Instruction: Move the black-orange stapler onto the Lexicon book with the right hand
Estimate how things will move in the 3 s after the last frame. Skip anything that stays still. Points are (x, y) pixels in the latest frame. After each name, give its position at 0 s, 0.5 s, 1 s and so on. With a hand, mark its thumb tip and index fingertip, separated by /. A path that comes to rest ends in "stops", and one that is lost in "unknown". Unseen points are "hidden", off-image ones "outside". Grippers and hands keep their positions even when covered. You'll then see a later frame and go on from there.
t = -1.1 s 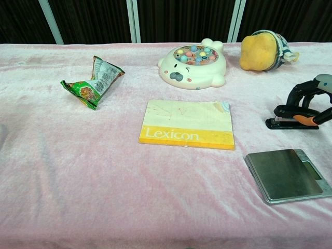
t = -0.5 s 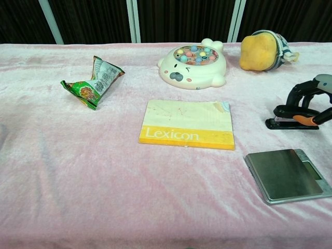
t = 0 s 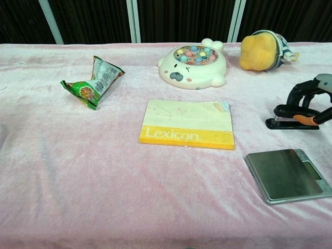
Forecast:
black-orange stapler: (293, 117) (286, 110) (258, 99) (224, 99) (195, 103) (188, 108) (189, 110)
right robot hand: (314, 121)/(289, 106) (310, 113)/(283, 98) (277, 101)/(253, 87) (235, 100)/(218, 87) (199, 105)/(188, 92) (190, 109)/(180, 96) (192, 114)/(180, 96)

